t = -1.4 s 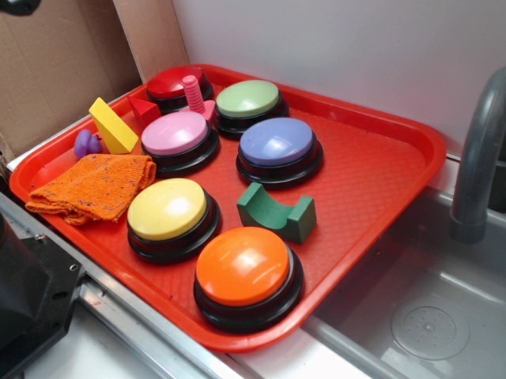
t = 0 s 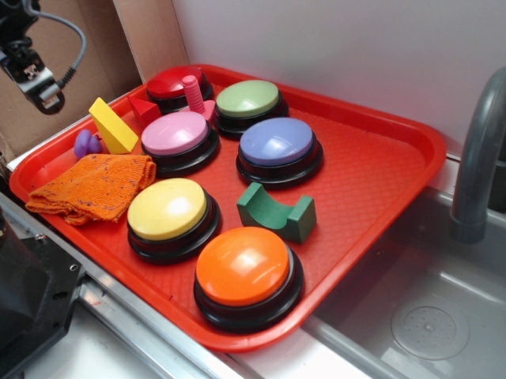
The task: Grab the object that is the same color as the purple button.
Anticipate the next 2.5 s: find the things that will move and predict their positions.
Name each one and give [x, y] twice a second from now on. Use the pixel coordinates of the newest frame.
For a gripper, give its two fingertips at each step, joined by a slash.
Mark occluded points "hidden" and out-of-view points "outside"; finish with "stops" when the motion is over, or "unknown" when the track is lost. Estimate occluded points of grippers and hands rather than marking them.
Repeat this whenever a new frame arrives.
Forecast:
small purple plastic toy: [89, 145] [89, 145] [89, 145] [87, 146] [85, 147] [64, 113]
robot's right gripper: [32, 81]/[57, 106] [45, 103]/[65, 131] [72, 119]/[91, 146] [88, 127]/[104, 153] [92, 133]/[104, 151] [71, 107]/[89, 121]

